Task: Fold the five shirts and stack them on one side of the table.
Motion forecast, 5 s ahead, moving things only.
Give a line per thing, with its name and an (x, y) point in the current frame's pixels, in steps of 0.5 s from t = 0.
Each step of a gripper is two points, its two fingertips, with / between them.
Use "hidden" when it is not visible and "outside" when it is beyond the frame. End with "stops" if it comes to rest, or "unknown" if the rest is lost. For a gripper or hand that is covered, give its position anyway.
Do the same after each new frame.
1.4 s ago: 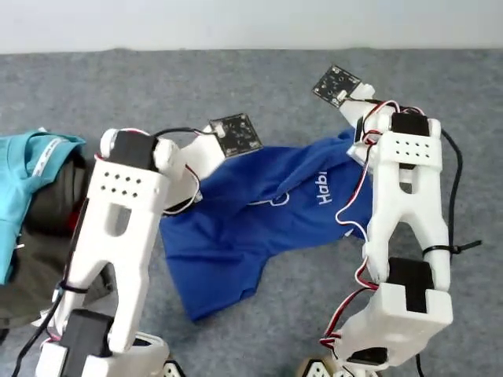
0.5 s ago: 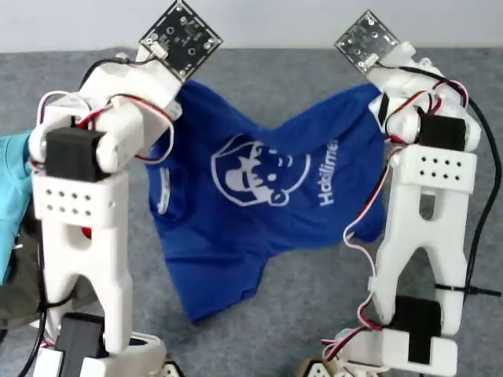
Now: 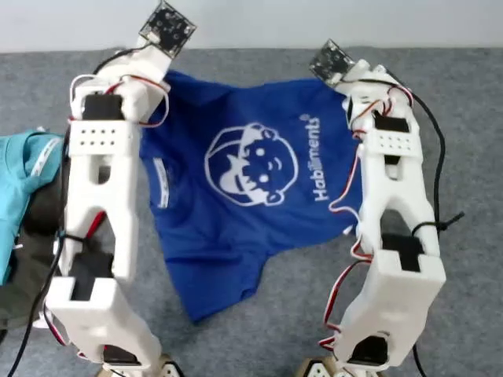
royal blue printed T-shirt: (248, 182) (249, 186) (250, 191) (251, 192) (251, 192) (251, 192) (251, 192) (246, 189) (237, 183) (231, 180) (231, 179)
left gripper: (152, 85)/(156, 87) (151, 126)/(162, 131) (150, 168)/(168, 175) (166, 251)/(184, 262) (181, 302)/(198, 316) (187, 309)/(201, 322) (194, 310)/(201, 317) (168, 289)/(171, 292) (119, 252)/(123, 254) (88, 228)/(92, 231) (84, 225)/(88, 228)
right gripper: (346, 93)/(351, 90) (355, 125)/(365, 119) (364, 158)/(380, 148) (371, 183)/(390, 174) (373, 193)/(393, 185) (373, 195)/(393, 186) (373, 195)/(393, 186) (360, 201)/(380, 193) (338, 211)/(359, 204) (316, 226)/(337, 218) (294, 245)/(315, 236)

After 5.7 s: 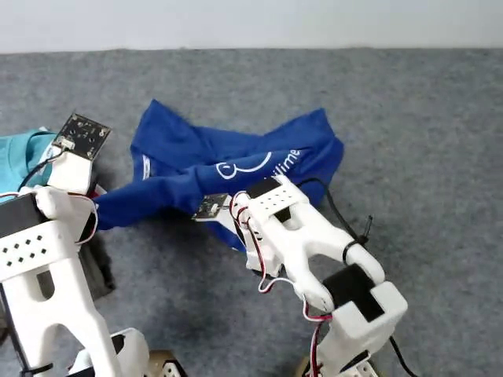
right gripper: (263, 273)/(284, 262) (269, 255)/(288, 245) (273, 244)/(290, 236) (278, 248)/(292, 239) (284, 241)/(295, 233) (283, 219)/(299, 212) (278, 239)/(296, 229) (272, 261)/(291, 248) (272, 267)/(291, 253) (277, 260)/(293, 247) (276, 272)/(293, 258)

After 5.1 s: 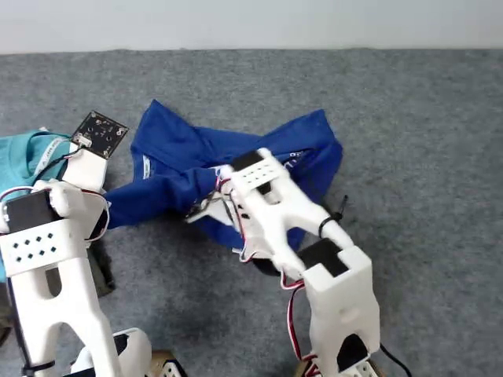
royal blue printed T-shirt: (229, 177) (229, 177) (229, 178) (230, 179) (230, 179) (230, 179) (231, 180) (224, 173) (213, 153) (227, 148) (246, 180)
left gripper: (86, 219)/(90, 221) (86, 219)/(90, 221) (86, 219)/(90, 221) (86, 219)/(90, 221) (86, 219)/(90, 221) (86, 219)/(90, 221) (86, 219)/(90, 221) (83, 197)/(87, 200) (47, 122)/(53, 124) (1, 71)/(7, 74) (0, 121)/(4, 125)
right gripper: (276, 275)/(292, 262) (270, 262)/(287, 247) (276, 275)/(290, 261) (273, 267)/(289, 253) (272, 264)/(289, 250) (276, 272)/(292, 259) (278, 266)/(289, 256) (299, 238)/(304, 234) (359, 158)/(365, 154) (437, 102)/(445, 97) (481, 115)/(490, 109)

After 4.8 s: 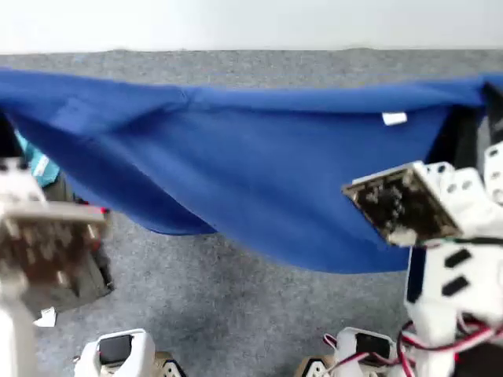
royal blue printed T-shirt: (248, 157) (245, 213) (235, 237) (219, 239) (204, 240) (198, 242) (199, 244) (199, 244) (210, 229) (226, 204) (244, 173)
left gripper: (0, 93)/(4, 96) (0, 164)/(3, 168) (20, 188)/(24, 191) (54, 180)/(58, 183) (89, 172)/(92, 175) (108, 175)/(112, 178) (117, 184)/(121, 187) (120, 186)/(124, 189) (125, 145)/(129, 147) (145, 89)/(149, 92) (160, 51)/(165, 54)
right gripper: (479, 96)/(489, 90) (483, 144)/(493, 138) (442, 161)/(450, 156) (370, 158)/(377, 154) (298, 154)/(304, 152) (260, 156)/(264, 153) (243, 159)/(247, 157) (239, 159)/(243, 156) (279, 130)/(283, 128) (327, 97)/(331, 94) (356, 71)/(360, 68)

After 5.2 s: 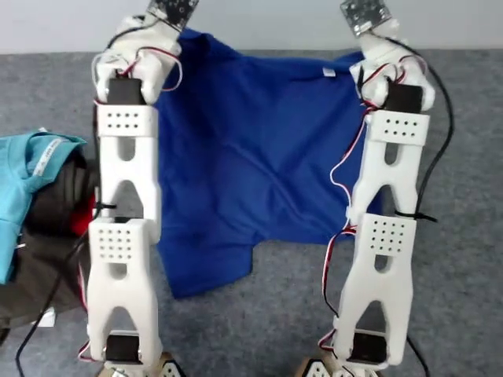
royal blue printed T-shirt: (251, 161) (255, 140) (259, 119) (263, 98) (295, 130) (270, 127) (255, 151) (226, 220) (236, 219) (246, 216) (250, 211)
left gripper: (167, 36)/(171, 38) (159, 25)/(165, 27) (151, 13)/(159, 15) (143, 2)/(152, 4) (61, 0)/(85, 5) (28, 9)/(47, 16) (0, 36)/(8, 44) (18, 40)/(31, 53) (99, 83)/(107, 90) (165, 115)/(169, 118) (167, 111)/(171, 114)
right gripper: (367, 60)/(372, 58) (386, 43)/(392, 40) (405, 25)/(412, 22) (424, 8)/(432, 4) (496, 53)/(501, 50) (495, 47)/(501, 43) (486, 77)/(493, 74) (435, 154)/(445, 150) (389, 129)/(396, 125) (350, 105)/(355, 102) (345, 102)/(356, 95)

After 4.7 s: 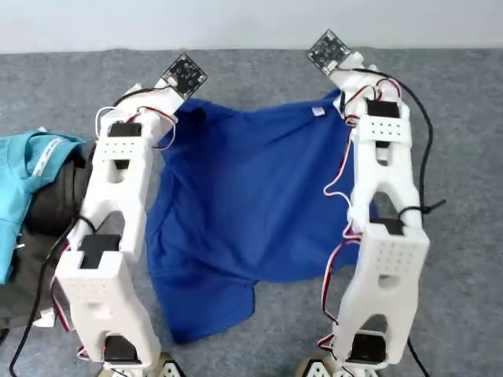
royal blue printed T-shirt: (250, 209) (250, 212) (249, 215) (249, 219) (248, 223) stops
left gripper: (167, 111)/(171, 113) (167, 112)/(171, 115) (146, 134)/(165, 143) (144, 142)/(163, 151) (137, 150)/(155, 155) (129, 138)/(148, 145) (131, 139)/(151, 147) (139, 148)/(158, 156) (143, 152)/(161, 160) stops
right gripper: (347, 96)/(351, 93) (344, 106)/(360, 97) (341, 123)/(360, 113) (315, 171)/(333, 163) (318, 180)/(335, 172) (321, 147)/(338, 139) (313, 163)/(329, 156) (312, 156)/(324, 150) (315, 151)/(329, 144) (305, 172)/(323, 164) (301, 183)/(319, 176)

